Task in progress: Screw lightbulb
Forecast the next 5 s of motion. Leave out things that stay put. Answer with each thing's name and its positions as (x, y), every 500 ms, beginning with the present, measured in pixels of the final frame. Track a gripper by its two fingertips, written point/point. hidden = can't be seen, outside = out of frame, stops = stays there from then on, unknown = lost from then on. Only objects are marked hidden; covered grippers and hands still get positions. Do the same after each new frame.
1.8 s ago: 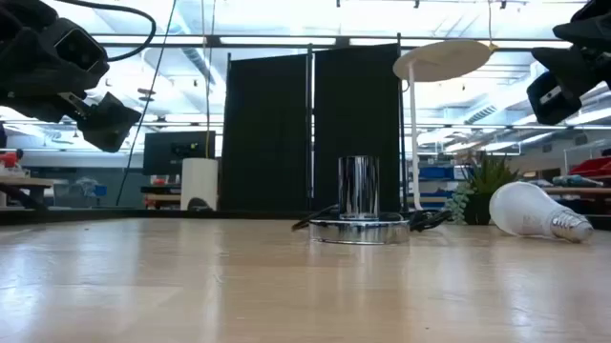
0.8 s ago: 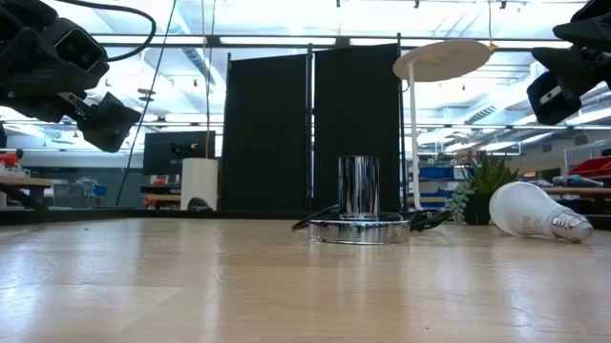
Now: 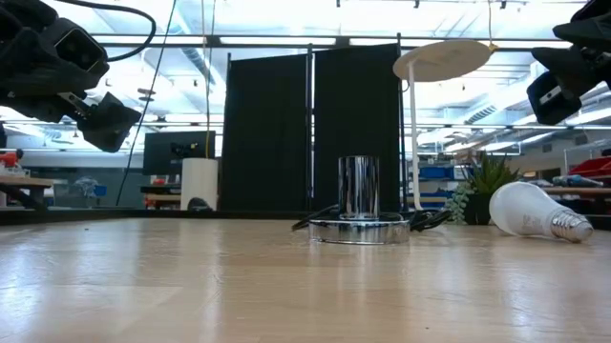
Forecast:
white light bulb: (537, 212) (537, 212) (537, 212) (537, 212) (537, 212) (537, 212) (537, 212) (537, 212) (537, 212) (480, 211) (428, 210)
chrome lamp base with cord: (359, 208) (359, 208) (359, 208) (359, 208) (359, 208) (359, 208) (359, 208) (359, 208) (359, 208) (358, 208) (347, 208)
robot's left gripper: (141, 129)/(100, 98) (140, 129)/(100, 98) (151, 75)/(108, 38) (150, 36)/outside (150, 37)/outside (173, 40)/(143, 4) (214, 81)/(197, 54) (240, 112)/(220, 82) (237, 103)/(225, 73) stops
robot's right gripper: (556, 32)/(534, 52) (557, 32)/(534, 52) (556, 32)/(534, 52) (556, 15)/(532, 37) outside (500, 2)/(489, 25) (453, 40)/(452, 52) (542, 102)/(516, 113) (576, 191)/(546, 174) (514, 242)/(498, 219) (443, 223)/(455, 207)

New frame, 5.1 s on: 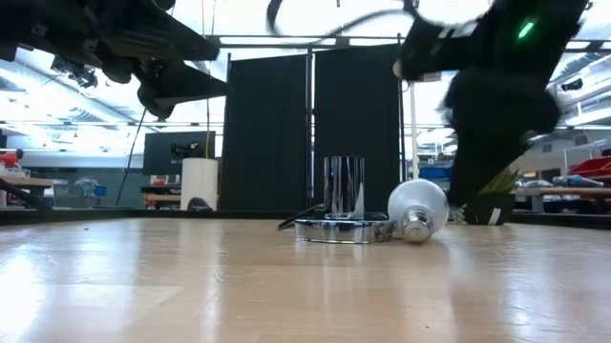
white light bulb: (418, 210) (452, 210) (497, 212) (497, 211) (497, 210) (496, 210) (467, 156) (415, 77) (397, 71) (390, 81) (387, 72)
chrome lamp base with cord: (344, 208) (344, 208) (344, 208) (344, 208) (344, 208) (344, 208) (344, 208) (344, 208) (348, 207) (350, 207) (358, 195)
robot's left gripper: (232, 100)/(221, 68) (209, 89)/(184, 43) (188, 115)/(163, 75) (185, 128)/(163, 91) (188, 129)/(174, 91) (228, 150)/(226, 129) (275, 187)/(289, 185) (311, 199)/(327, 197) (335, 200)/(356, 202) (344, 197)/(363, 198) (351, 189)/(367, 188)
robot's right gripper: (457, 203)/(460, 187) (481, 163)/(433, 157) (504, 239)/(443, 217) (506, 244)/(446, 220) (499, 227)/(451, 214) (497, 240)/(457, 227) (473, 199)/(439, 189) (414, 86)/(398, 96) (397, 90)/(379, 101) stops

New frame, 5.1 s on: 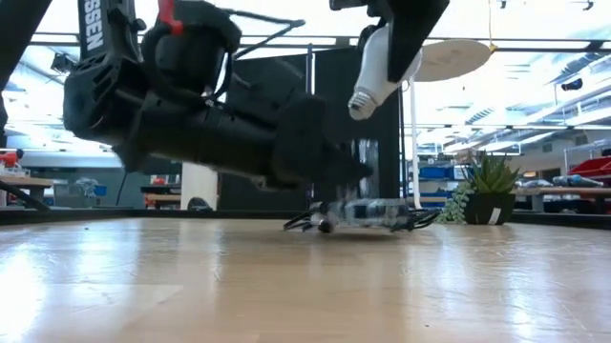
white light bulb: (387, 69) (395, 54) (416, 59) (401, 74) (400, 72) (389, 71) (381, 73) (379, 70) (382, 65) (395, 57) (397, 56)
chrome lamp base with cord: (360, 191) (380, 155) (394, 152) (393, 163) (392, 163) (384, 158) (375, 156) (375, 155) (378, 153) (390, 152) (391, 153)
robot's left gripper: (356, 181)/(371, 178) (378, 150)/(393, 144) (391, 145)/(405, 134) (390, 156)/(403, 149) (390, 153)/(403, 147) (383, 146)/(399, 142) (371, 146)/(389, 142) (372, 145)/(390, 141) (373, 146)/(391, 141) (386, 147)/(402, 141) (387, 147)/(402, 142)
robot's right gripper: (392, 80)/(377, 97) (407, 65)/(389, 88) (432, 73)/(409, 97) (413, 89)/(389, 111) (416, 88)/(388, 108) (390, 91)/(375, 109) (362, 99)/(376, 111) (361, 94)/(367, 106) (389, 94)/(361, 105) (420, 90)/(356, 96) (420, 85)/(356, 91)

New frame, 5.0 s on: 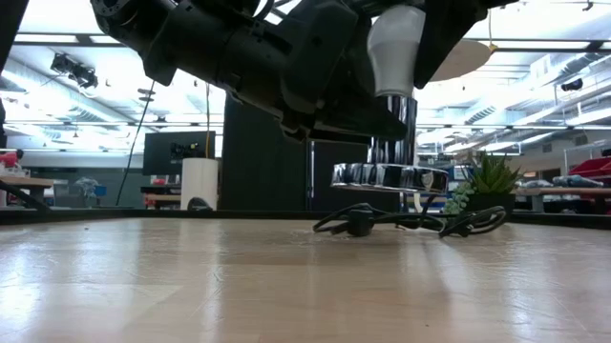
white light bulb: (397, 56) (390, 61) (372, 67) (369, 56) (346, 91) (358, 121) (425, 198) (555, 212) (460, 212) (316, 211) (247, 211)
chrome lamp base with cord: (391, 153) (379, 153) (361, 152) (364, 143) (335, 187) (330, 199) (325, 207) (321, 208) stops
robot's left gripper: (387, 147)/(402, 142) (375, 145)/(392, 142) (357, 138)/(377, 137) (358, 137)/(378, 134) (333, 176)/(351, 174) (331, 188)/(348, 188) (318, 207)/(334, 209) (311, 215)/(326, 217) (317, 206)/(334, 206) (312, 202)/(336, 204) (316, 123)/(337, 116)
robot's right gripper: (420, 85)/(356, 91) (395, 88)/(361, 95) (345, 85)/(343, 98) (341, 57)/(331, 87) (348, 50)/(329, 78) (368, 56)/(329, 70) (406, 96)/(370, 102) (535, 185)/(463, 170) (512, 148)/(468, 142) (519, 131)/(465, 135) (534, 114)/(472, 128)

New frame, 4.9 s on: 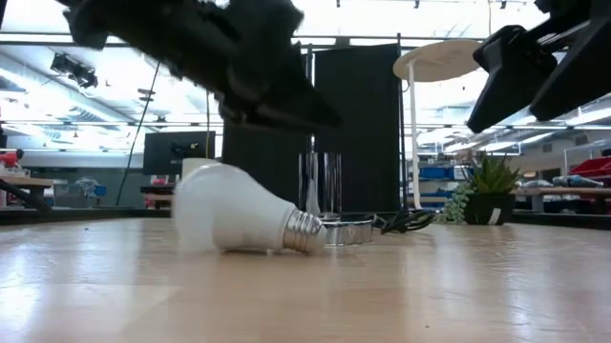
white light bulb: (241, 211) (264, 210) (260, 210) (256, 210) (260, 210) (285, 210) (316, 210) (403, 210) (503, 210) (509, 211) (491, 211)
robot's left gripper: (319, 138)/(341, 133) (292, 61)/(303, 37) (221, 79)/(216, 32) (230, 170)/(239, 141) (223, 192)/(234, 191) (181, 180)/(181, 204) (233, 207)/(238, 224) (338, 221)/(357, 224) (355, 214)/(380, 211) (360, 203)/(388, 200) (395, 193)/(401, 204)
robot's right gripper: (533, 117)/(471, 130) (557, 90)/(477, 119) outside/(509, 102) outside/(592, 153) outside/(510, 168) (596, 118)/(468, 159) outside/(522, 182) outside/(502, 206) outside/(541, 239) outside/(581, 181) outside

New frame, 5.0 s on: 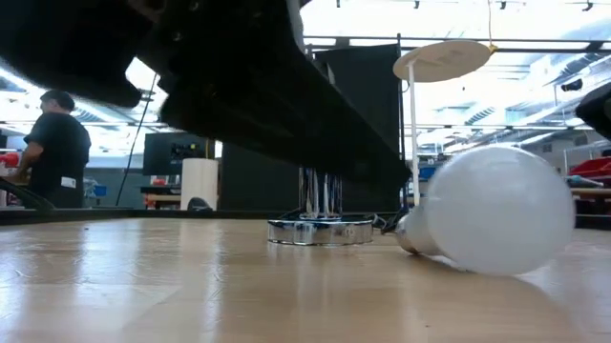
white light bulb: (491, 211) (489, 211) (488, 211) (486, 211) (501, 211) (500, 211) (479, 210) (476, 210) (473, 210) (469, 210) (478, 188)
robot's left gripper: (395, 193)/(401, 204) (400, 222)/(386, 231) (444, 161)/(450, 161) (414, 196)/(414, 217) (424, 200)/(434, 223) (423, 198)/(439, 213) (421, 200)/(437, 216) (418, 204)/(432, 222) (416, 205)/(430, 224) (416, 205)/(431, 223) (434, 88)/(477, 88)
robot's right gripper: outside outside/(580, 239) outside/(573, 208) (547, 105)/(497, 134) (492, 124)/(475, 134) (469, 162)/(462, 166) (474, 232)/(468, 210) (417, 221)/(430, 203) (440, 240)/(446, 228) (417, 234)/(427, 221) (443, 236)/(438, 217)

